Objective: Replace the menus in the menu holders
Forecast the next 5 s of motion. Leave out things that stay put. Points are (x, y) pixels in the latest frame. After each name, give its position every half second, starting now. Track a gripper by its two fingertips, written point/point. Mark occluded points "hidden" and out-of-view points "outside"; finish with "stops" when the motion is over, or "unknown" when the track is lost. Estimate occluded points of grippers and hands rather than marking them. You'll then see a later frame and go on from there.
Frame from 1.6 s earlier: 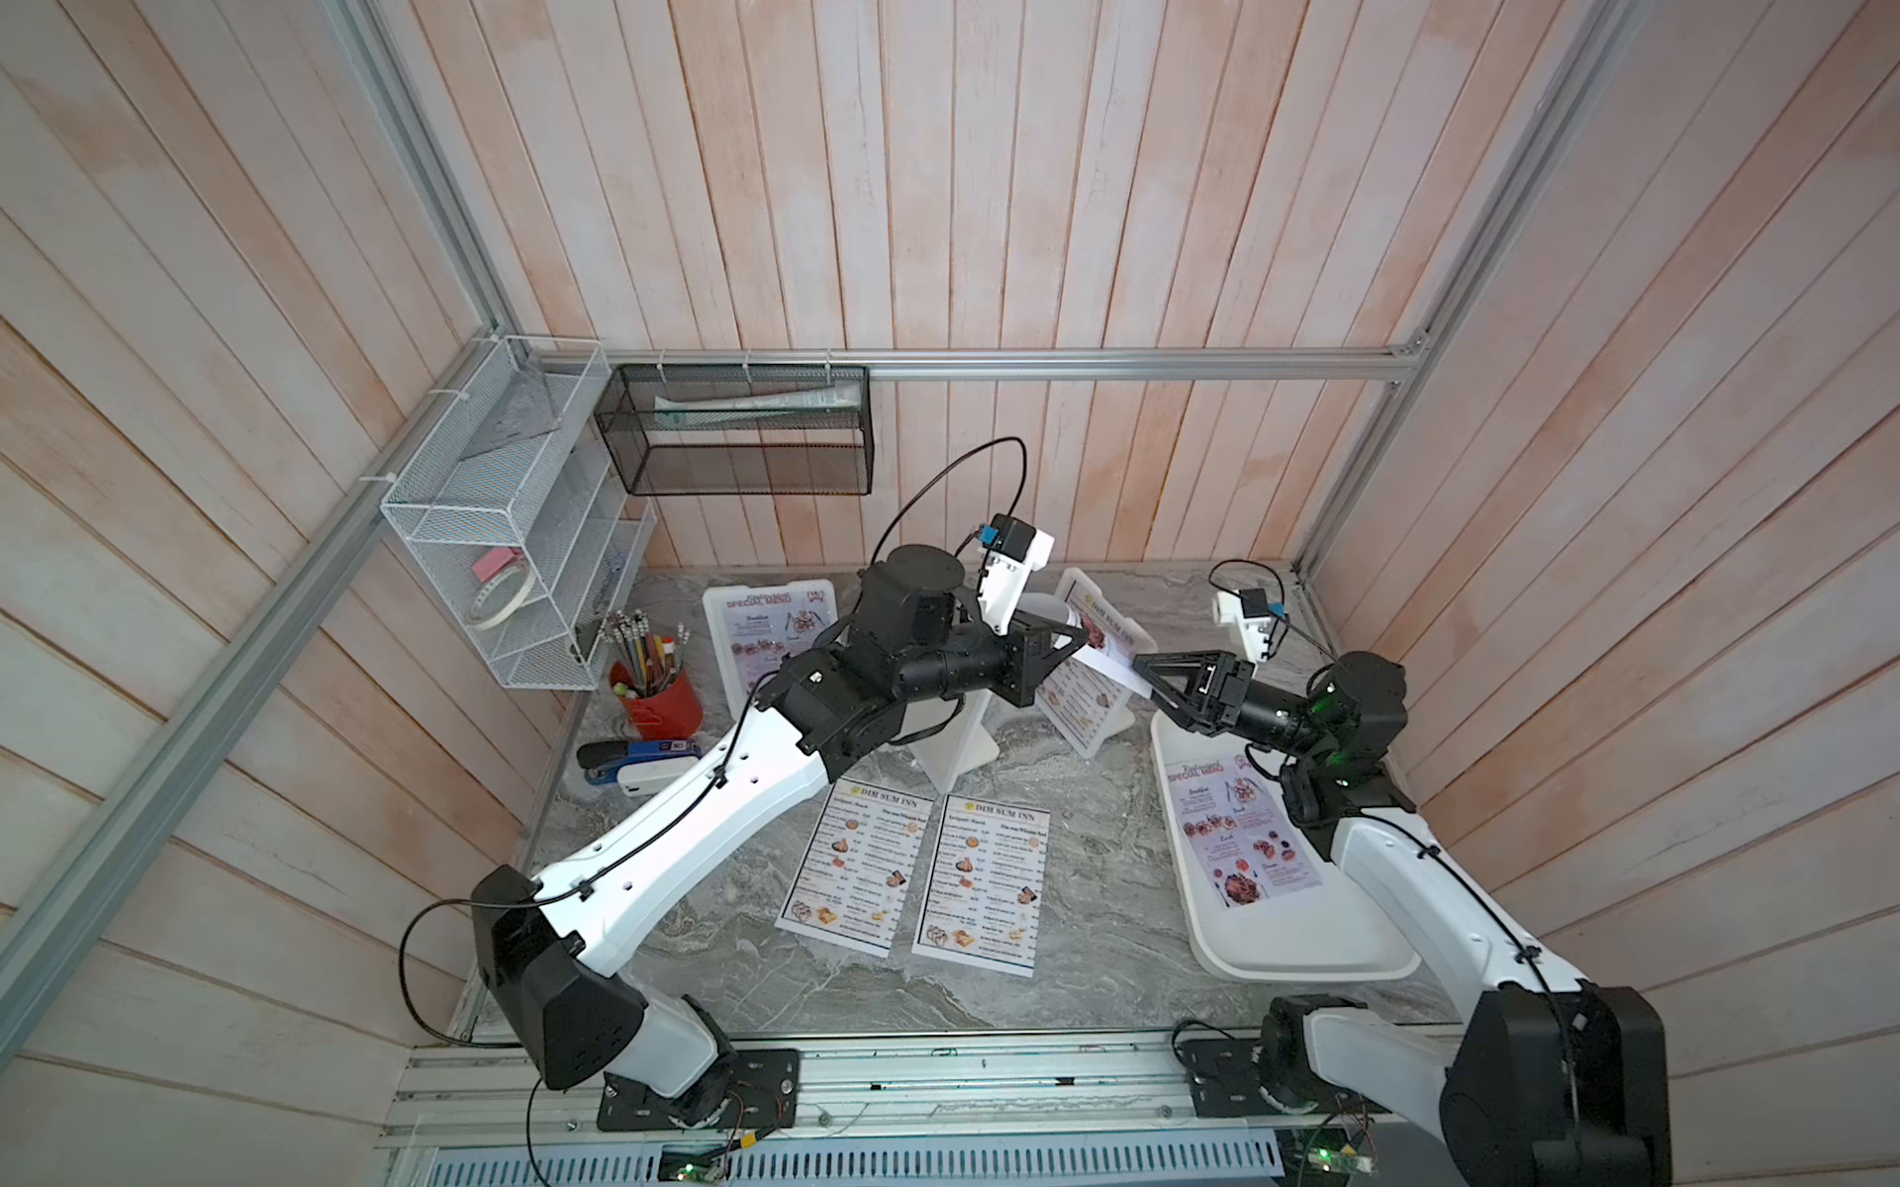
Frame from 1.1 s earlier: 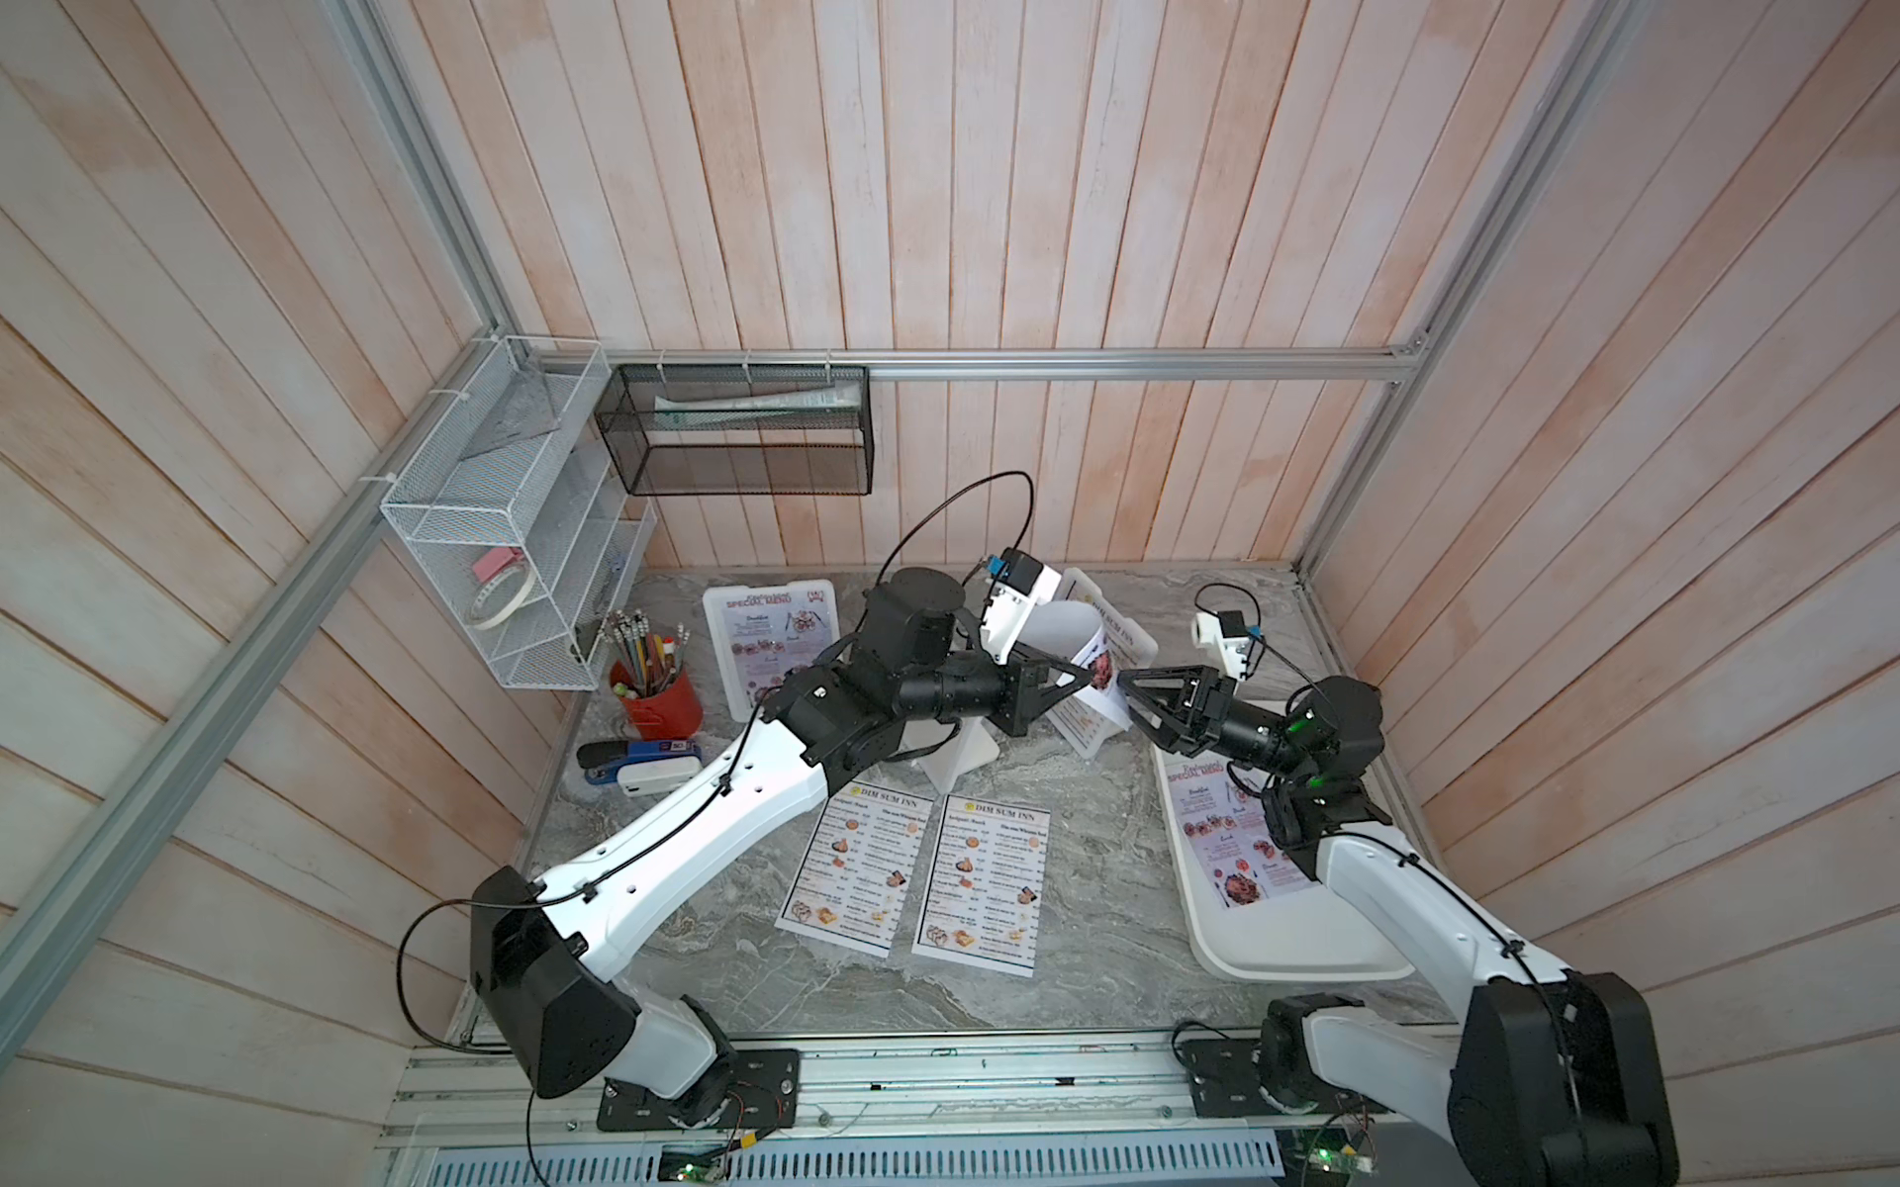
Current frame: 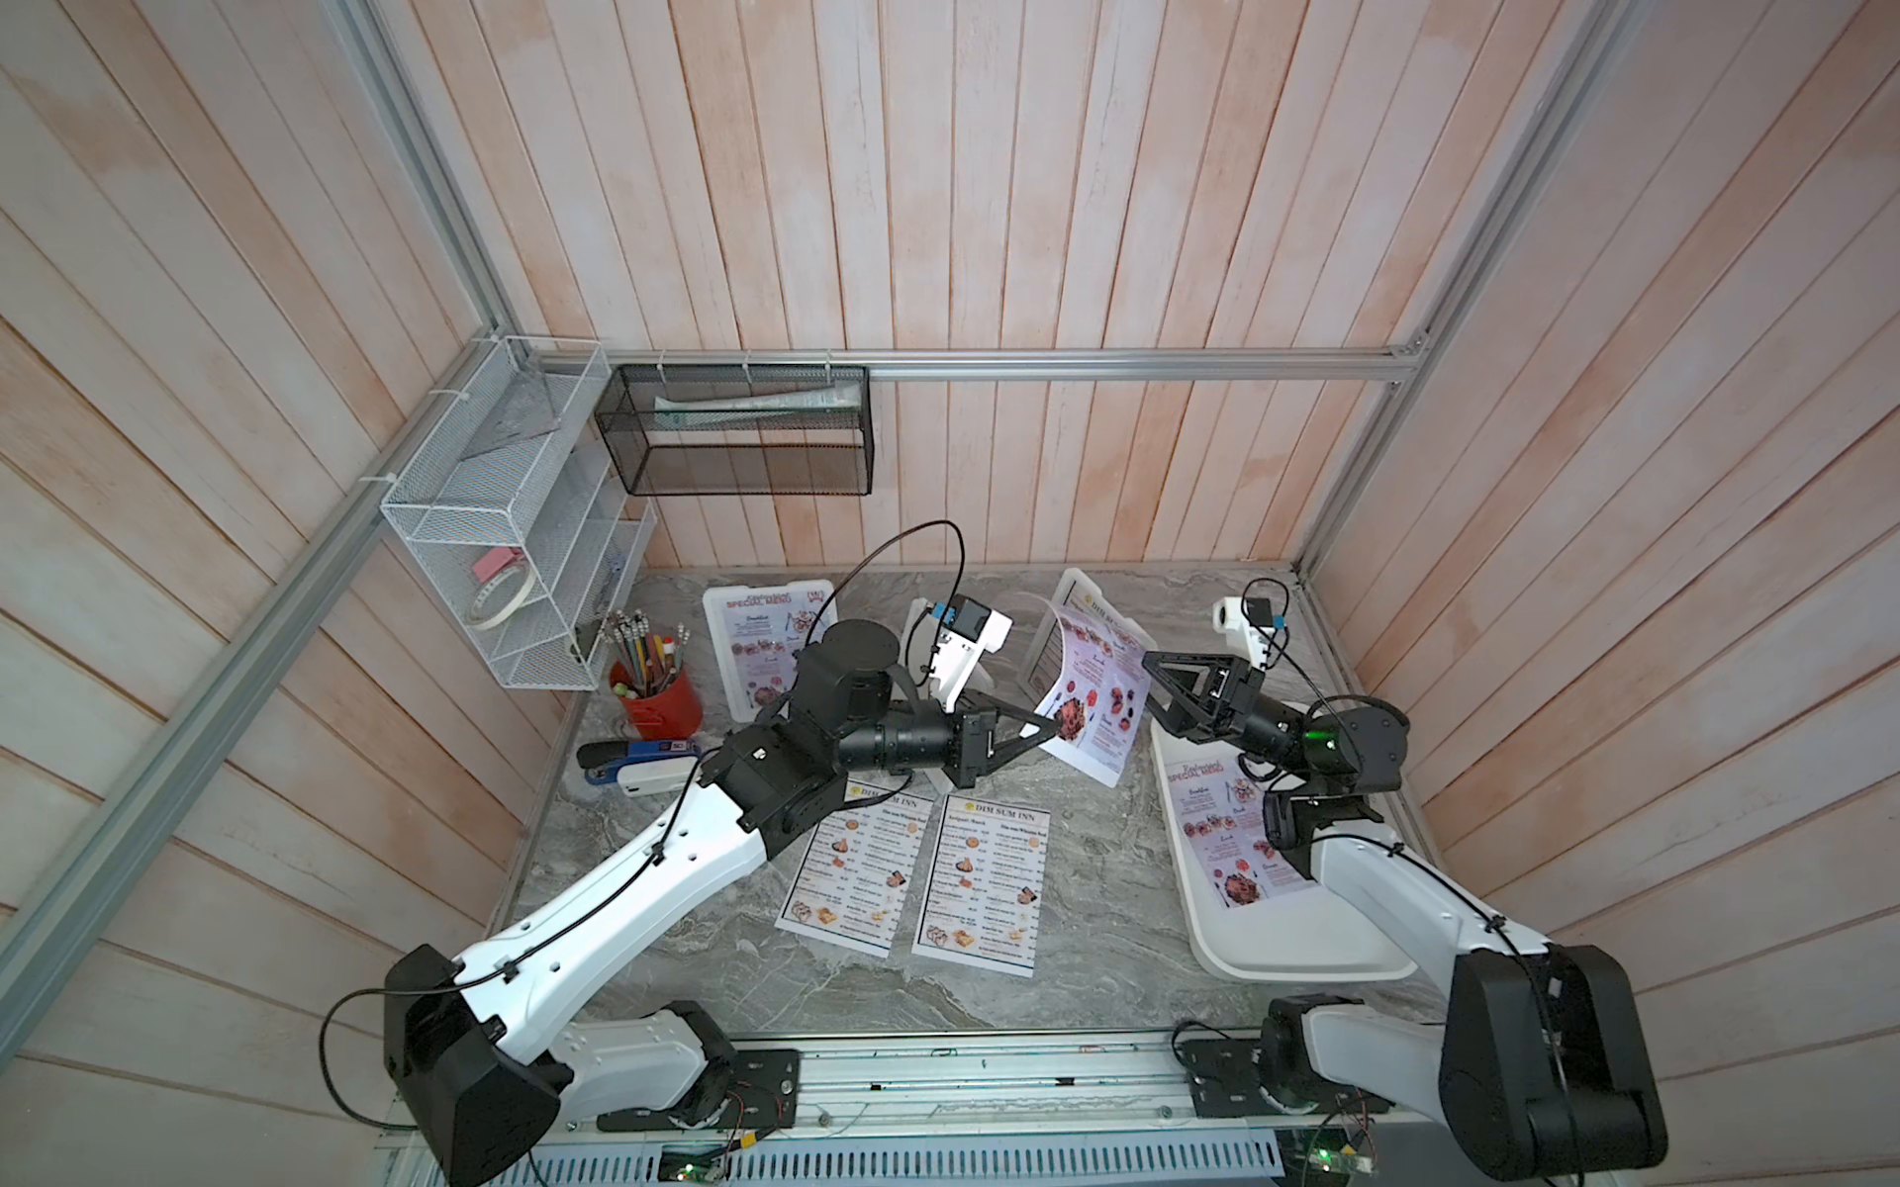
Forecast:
pink menu sheet: (1092, 700) (1084, 702) (1075, 703) (1078, 655) (1072, 615) (1038, 605) stops
robot's left gripper: (1053, 729)/(1054, 729) (1023, 734)/(1024, 734) (1013, 724)/(1014, 725) (994, 721)/(1016, 724) (879, 703)/(902, 694) (891, 668)/(913, 661) stops
robot's right gripper: (1145, 657)/(1125, 671) (1155, 654)/(1133, 661) (1134, 666)/(1117, 667) (1127, 649)/(1127, 649) (1105, 594)/(1105, 594) (1054, 585)/(1054, 585) stops

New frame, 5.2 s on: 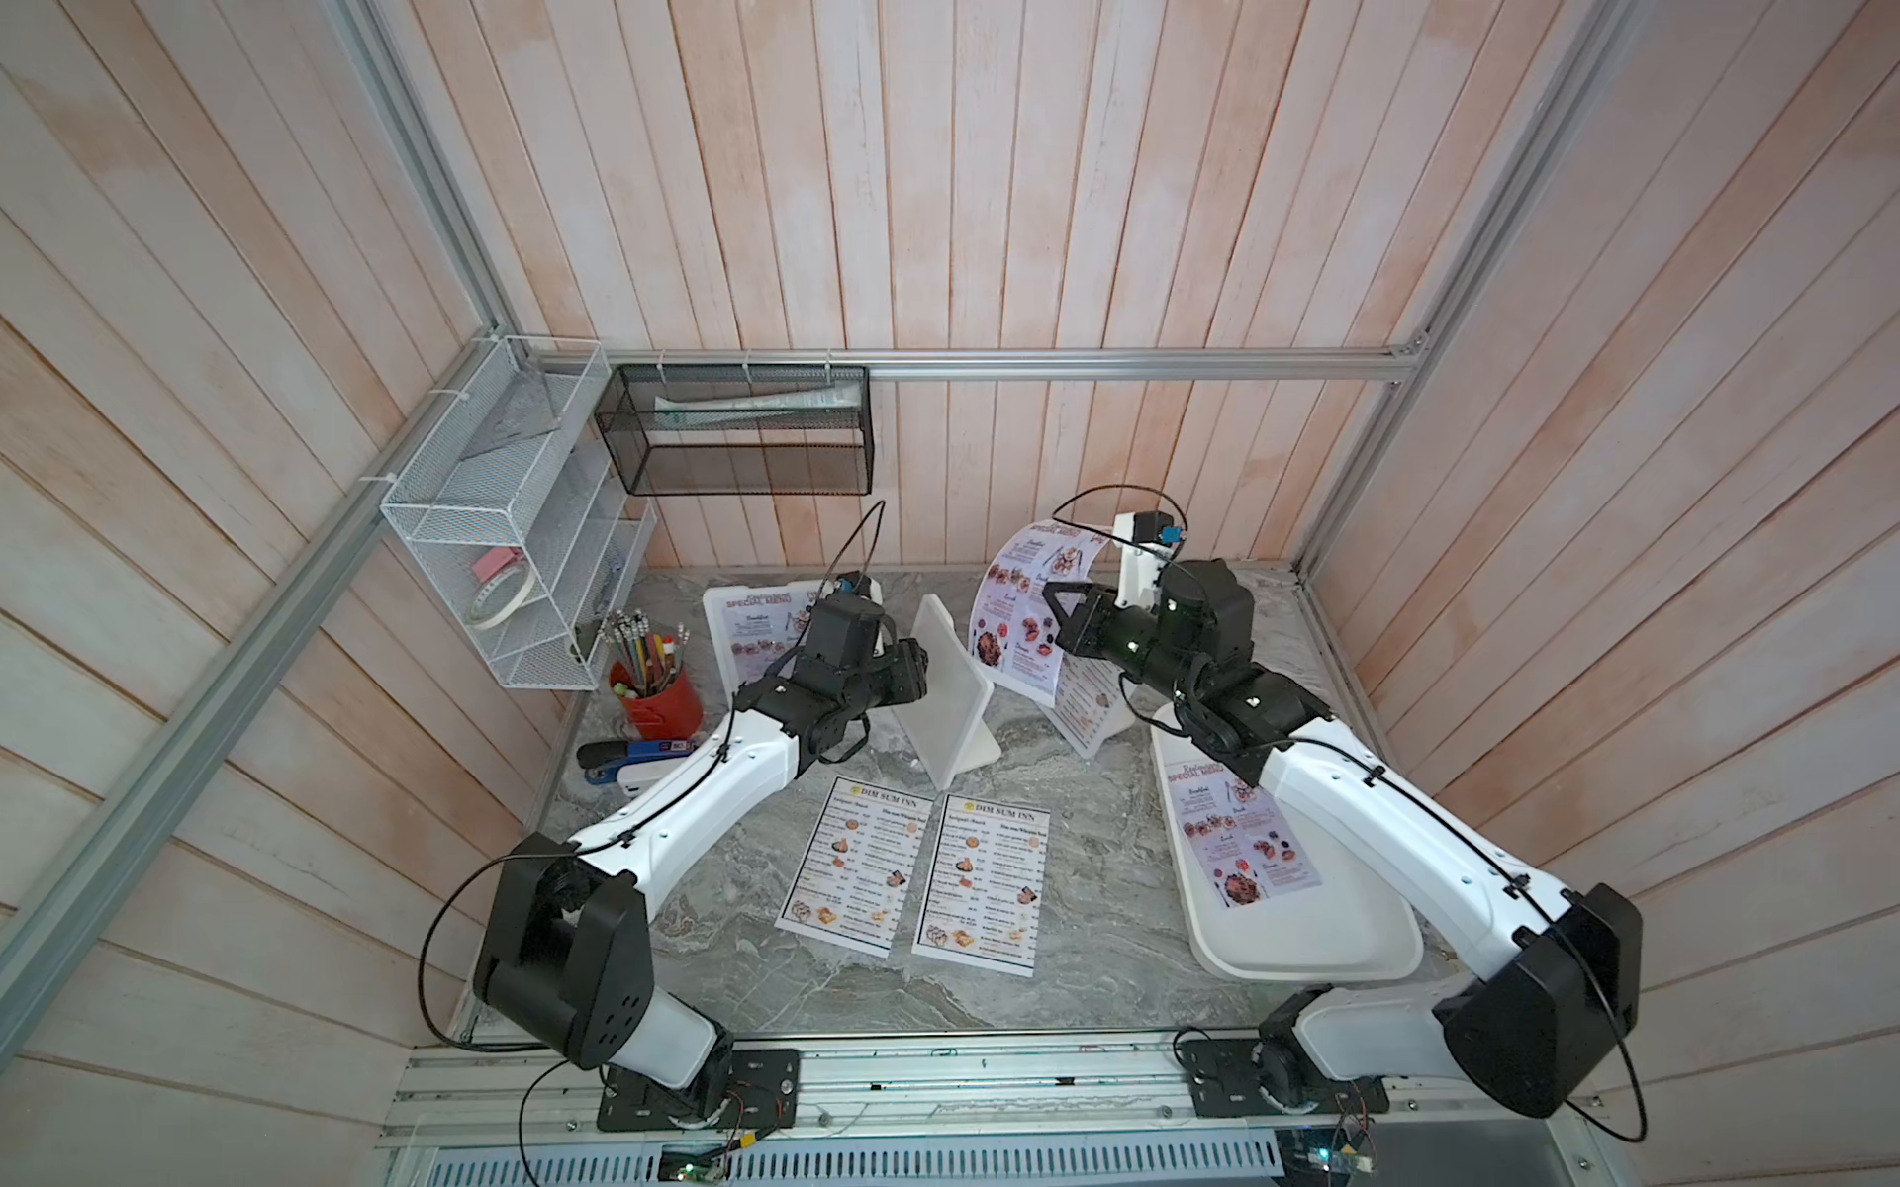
pink menu sheet: (1024, 608) (1012, 604) (998, 593) (986, 586) (979, 581) (974, 580) (973, 593) stops
robot's left gripper: (884, 664)/(925, 657) (870, 663)/(913, 657) (858, 664)/(903, 658) (843, 690)/(889, 683) (838, 720)/(884, 712) stops
robot's right gripper: (1047, 588)/(1047, 588) (1032, 587)/(1032, 587) (1013, 574)/(1013, 574) (995, 583)/(995, 583) (982, 574)/(982, 574) (980, 579)/(980, 579) (985, 602)/(985, 602) (975, 599)/(975, 599) (977, 600)/(977, 600) (975, 606)/(975, 606) (980, 617)/(980, 617)

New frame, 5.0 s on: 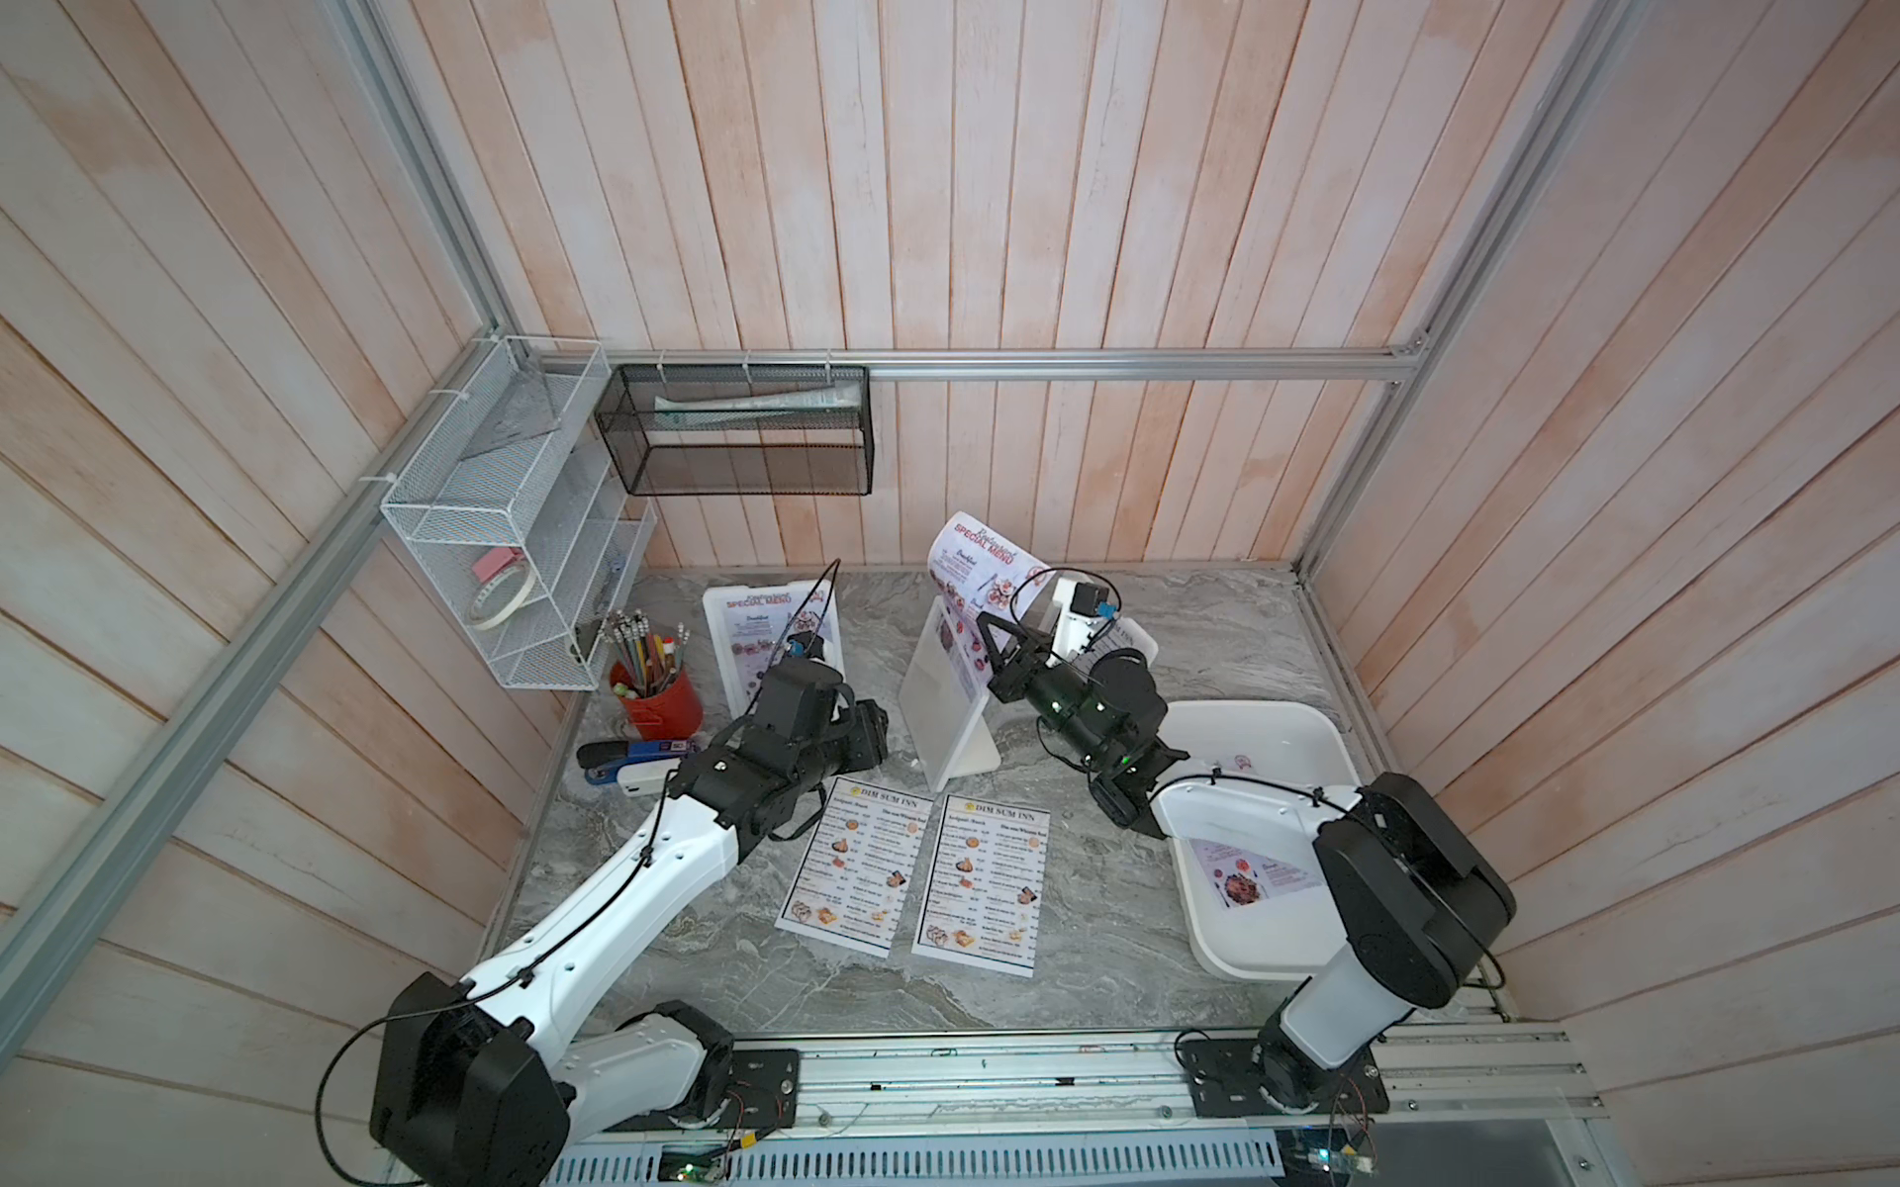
pink menu sheet: (980, 602) (982, 605) (978, 616) (973, 620) (968, 622) (960, 642) (955, 662) (953, 668) stops
robot's left gripper: (840, 726)/(885, 718) (840, 731)/(884, 723) (840, 734)/(884, 726) (840, 734)/(884, 726) (841, 734)/(885, 726) (843, 727)/(887, 718) (844, 727)/(888, 719) (845, 727)/(889, 719) (895, 651)/(956, 642) (938, 615)/(998, 611) (928, 630)/(983, 632)
robot's right gripper: (980, 616)/(980, 616) (974, 622)/(976, 622) (968, 636)/(971, 636) (966, 630)/(980, 629) (989, 602)/(1000, 601) (987, 606)/(987, 606) (971, 643)/(975, 642) (977, 643)/(978, 643) (970, 648)/(983, 646) (1056, 600)/(1072, 601) (1056, 616)/(1071, 618)

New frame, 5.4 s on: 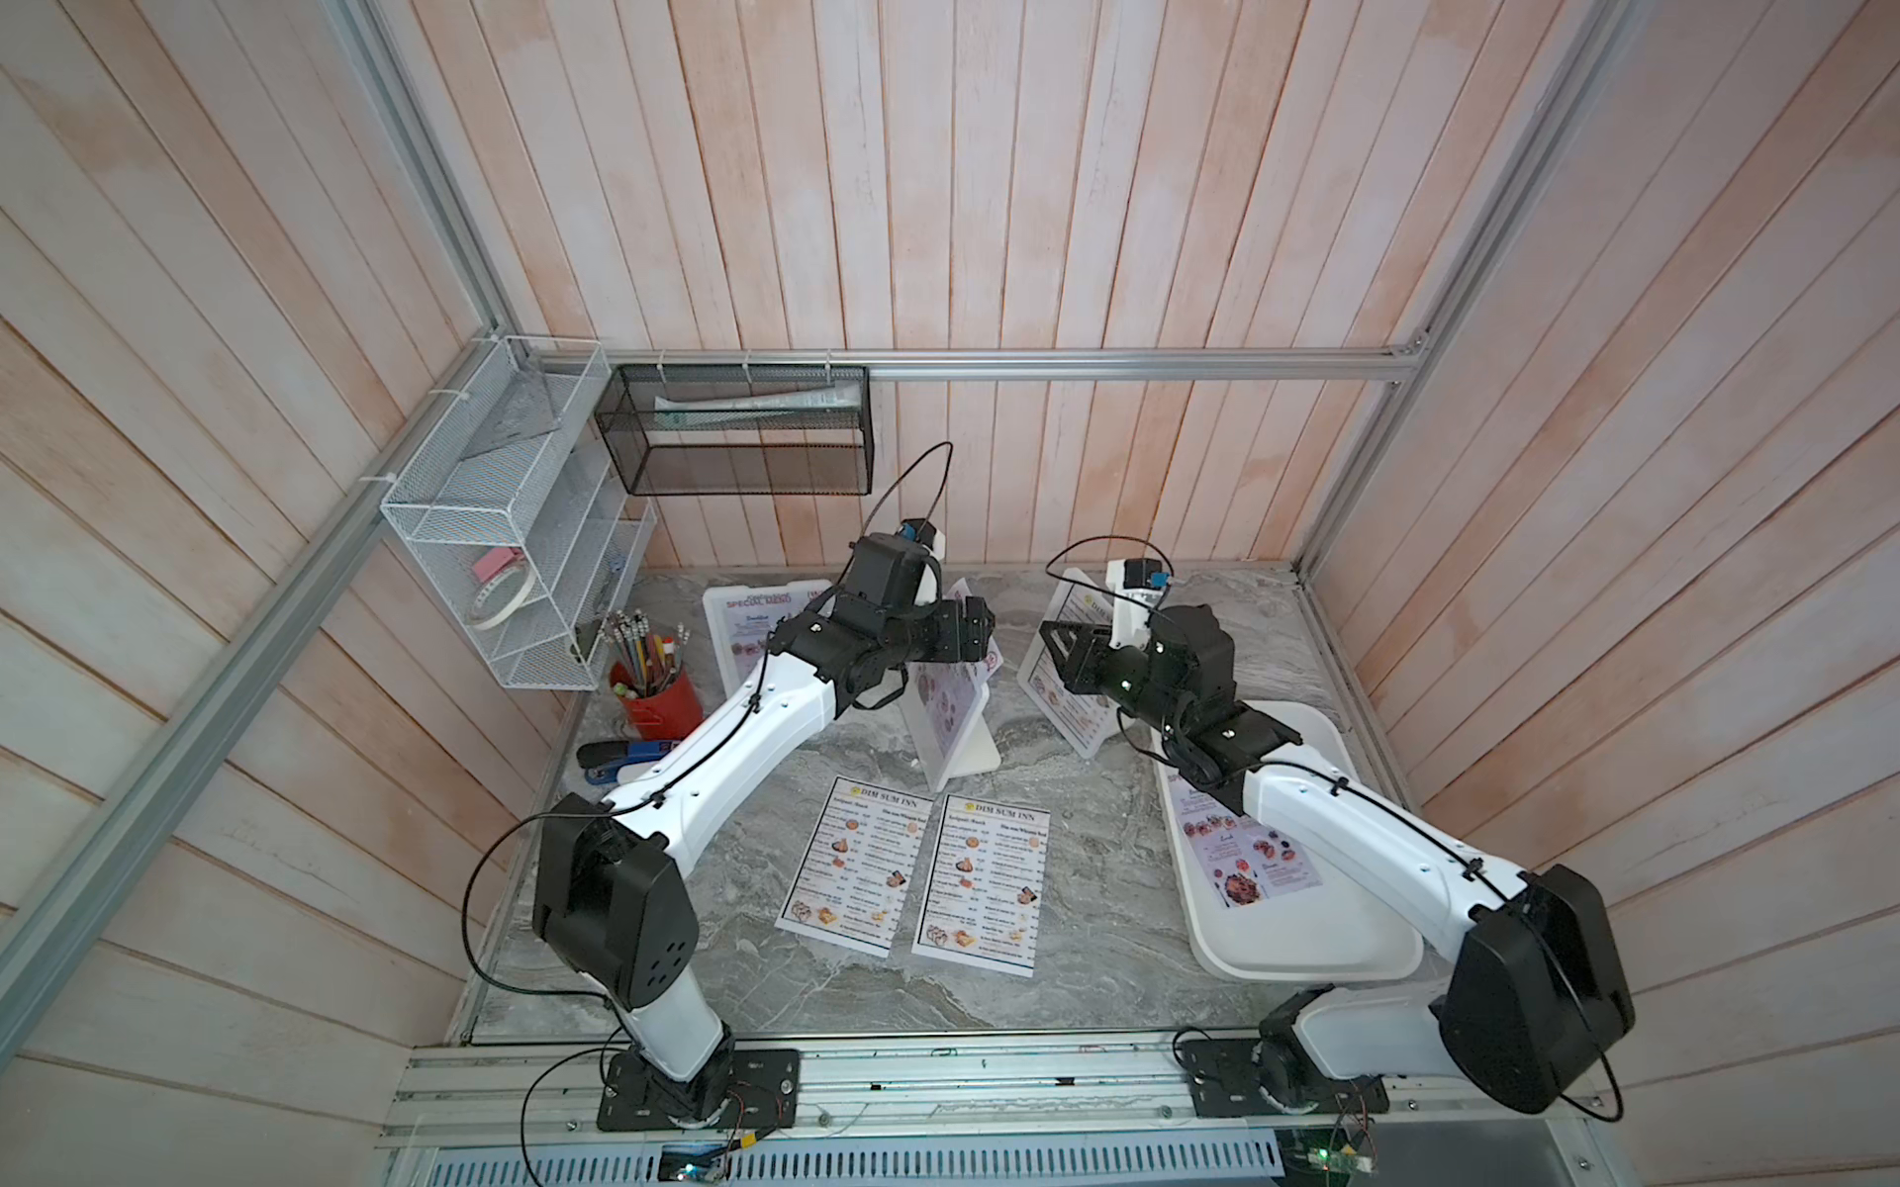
robot's left gripper: (929, 620)/(992, 621) (921, 625)/(979, 623) (916, 638)/(969, 637) (923, 637)/(976, 637) (931, 657)/(981, 659) (919, 630)/(977, 628) (830, 714)/(889, 703) (811, 773)/(869, 758) (813, 773)/(871, 758) (834, 778)/(879, 768) (867, 734)/(906, 727)
robot's right gripper: (1043, 626)/(1057, 627) (1032, 625)/(1044, 626) (1010, 617)/(1021, 617) (1006, 616)/(1017, 617) (1006, 619)/(1017, 620) (1002, 624)/(1015, 625) (972, 684)/(996, 680) (1001, 693)/(1026, 691) (986, 667)/(1010, 665) (970, 675)/(991, 675) (969, 685)/(988, 686)

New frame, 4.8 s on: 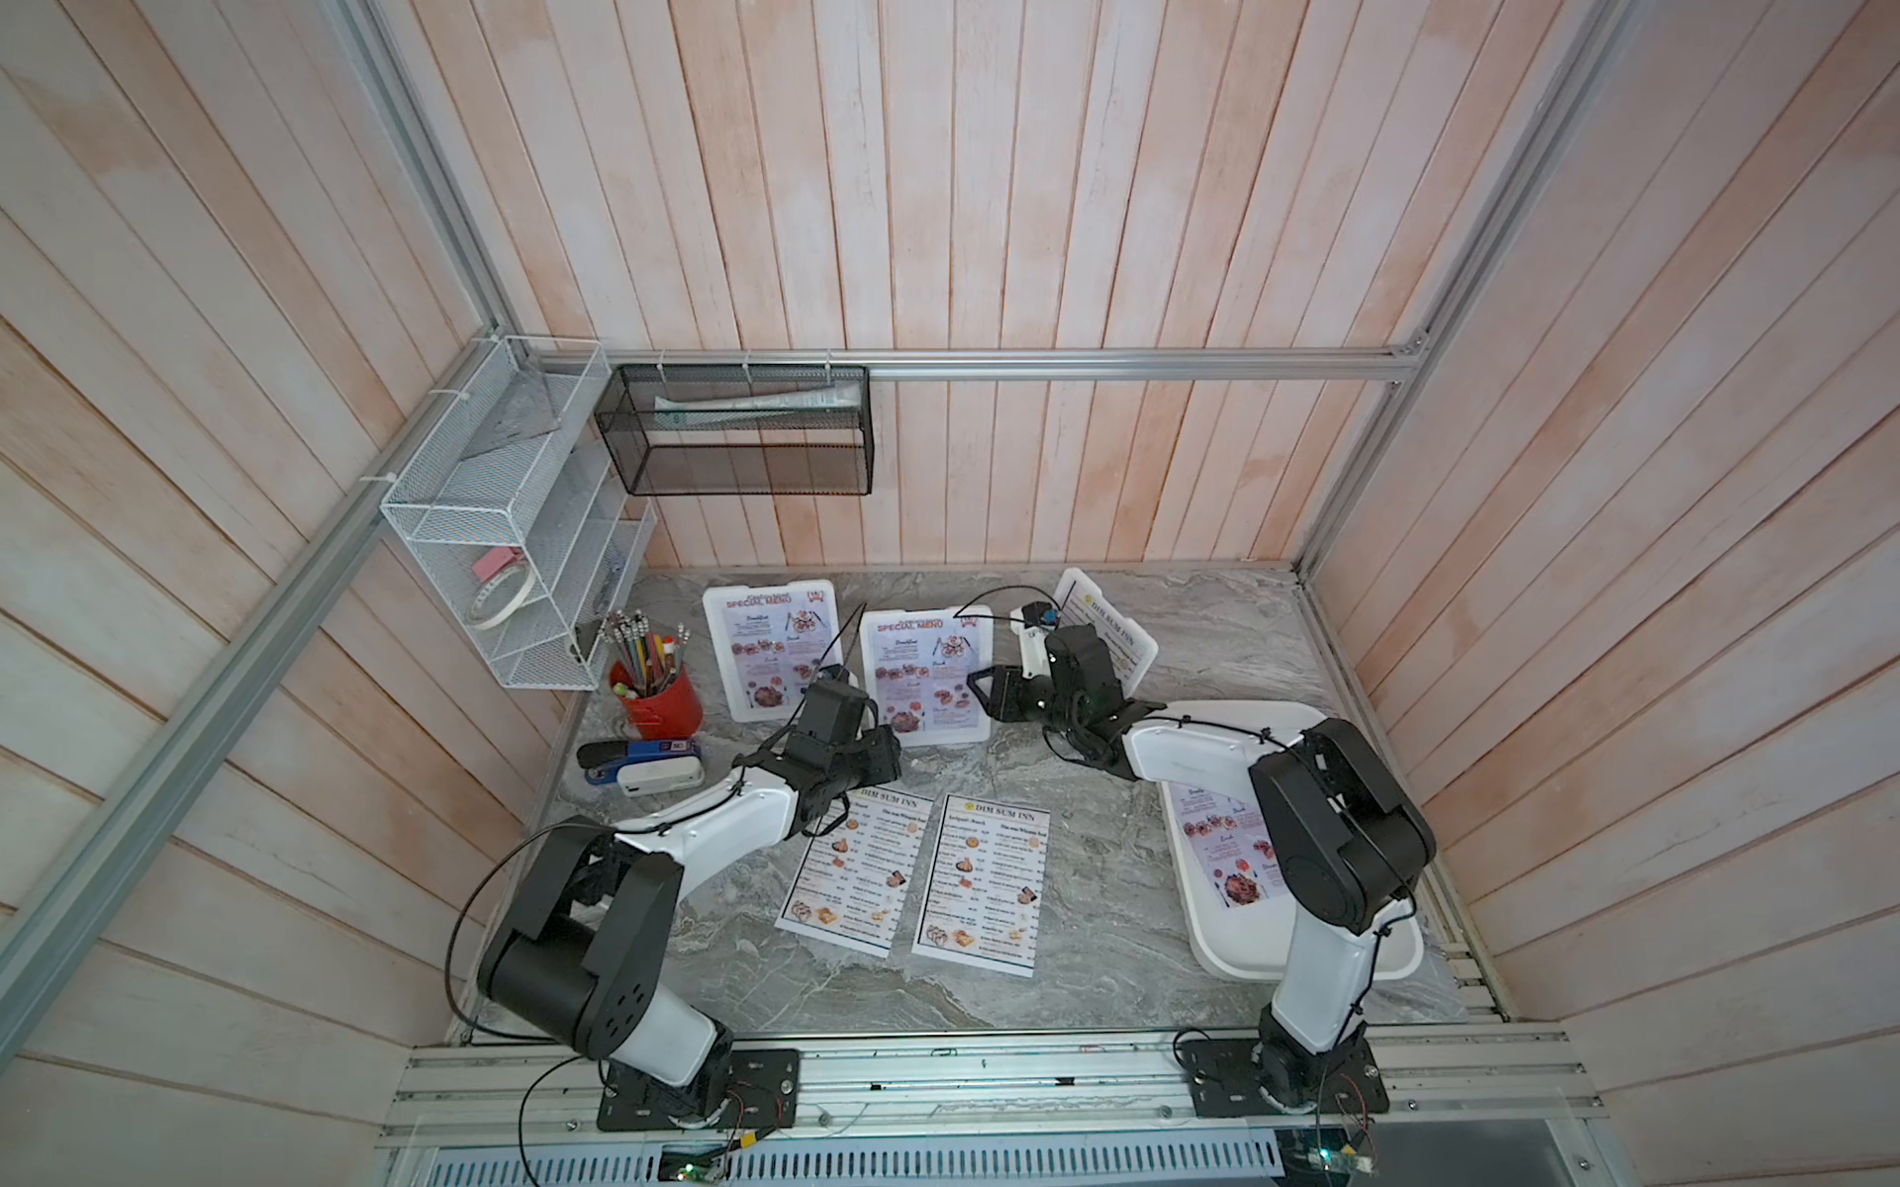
robot's right gripper: (968, 680)/(988, 680) (963, 681)/(982, 682) (963, 672)/(982, 673) (1105, 588)/(1131, 592) (1124, 636)/(1147, 642) (1103, 646)/(1121, 652) (1109, 611)/(1123, 614) (1100, 623)/(1109, 625) stops

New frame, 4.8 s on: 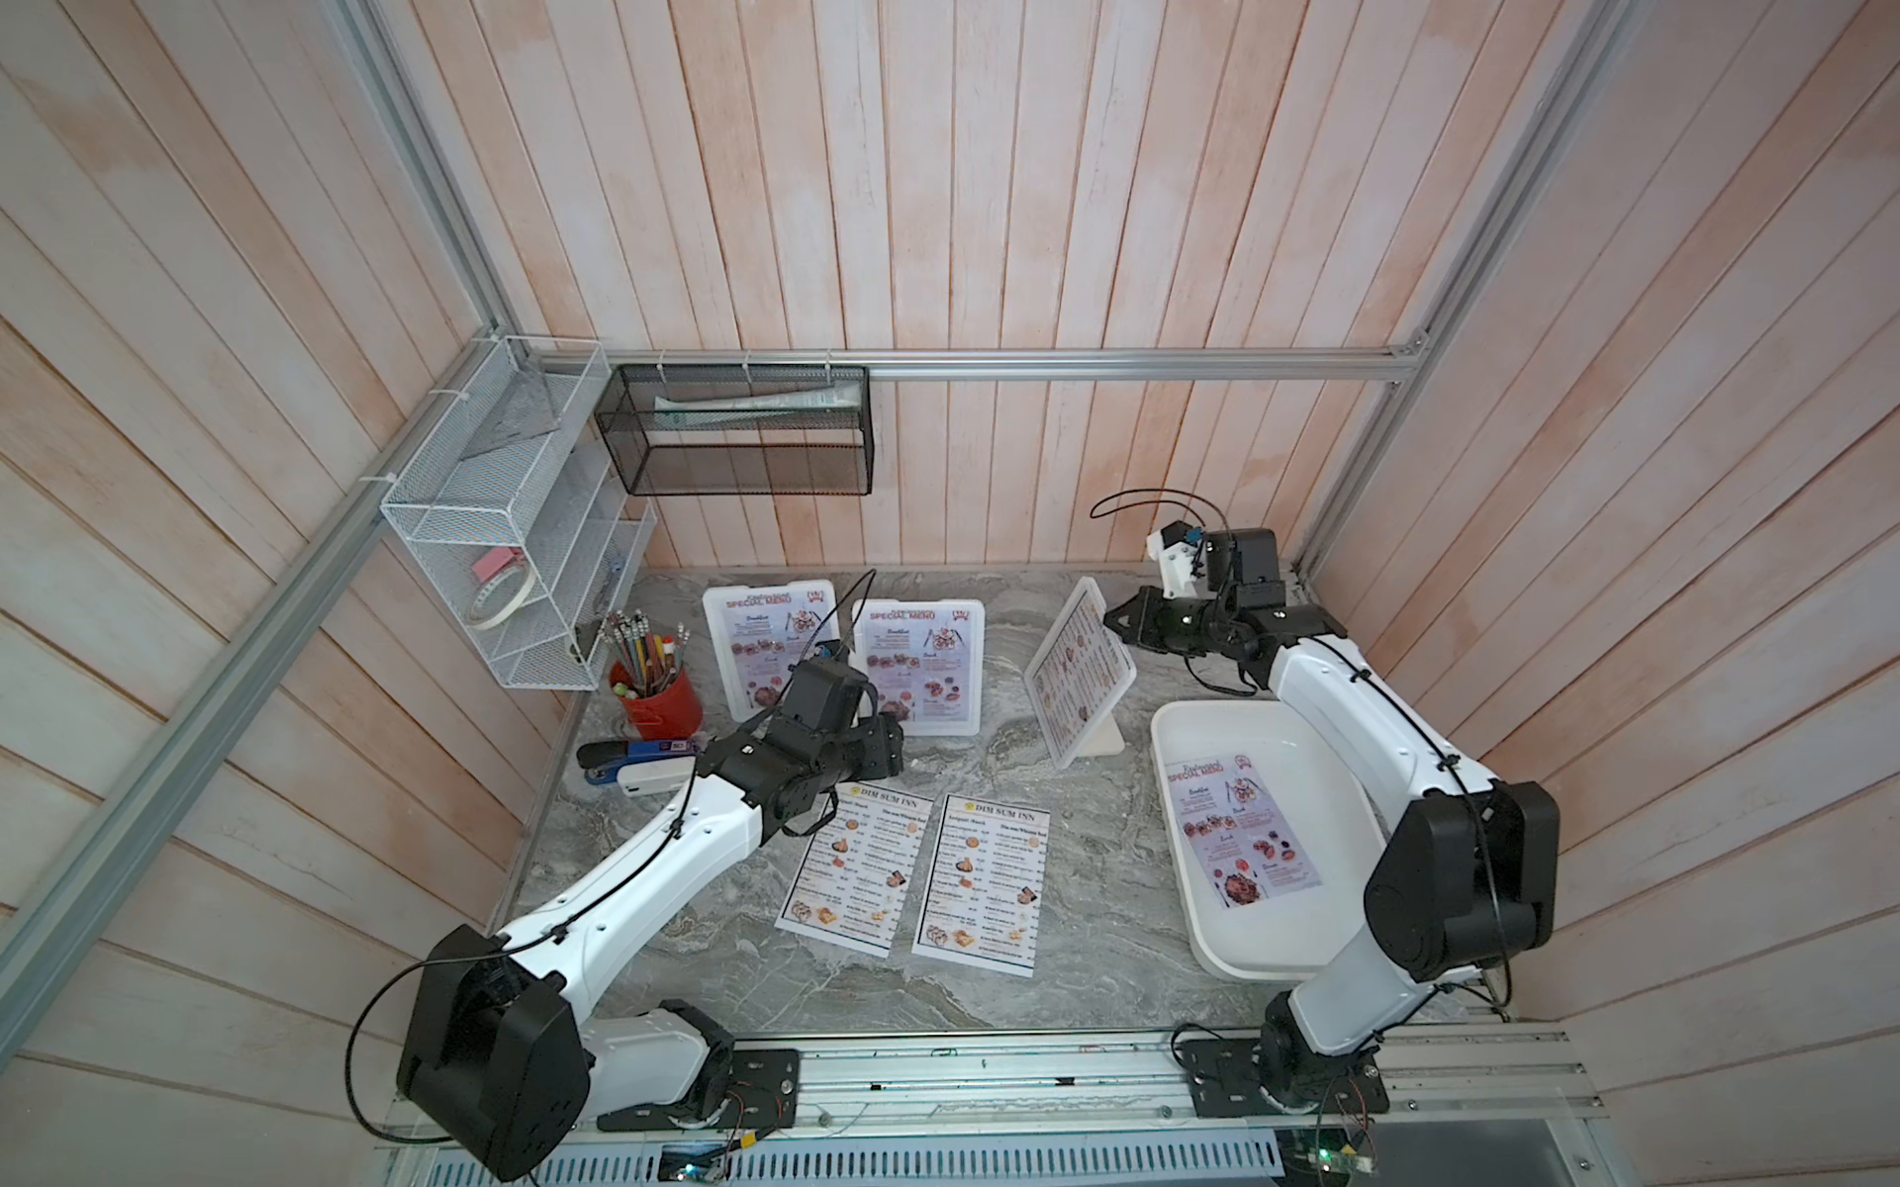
robot's right gripper: (1106, 619)/(1106, 619) (1107, 619)/(1107, 619) (1114, 614)/(1114, 614) (1114, 614)/(1114, 614) (1111, 613)/(1114, 614) (1111, 613)/(1118, 616) (1116, 618)/(1116, 618) (1122, 614)/(1123, 614) (1122, 606)/(1125, 607) (1142, 597)/(1155, 601) (1145, 617)/(1152, 619)

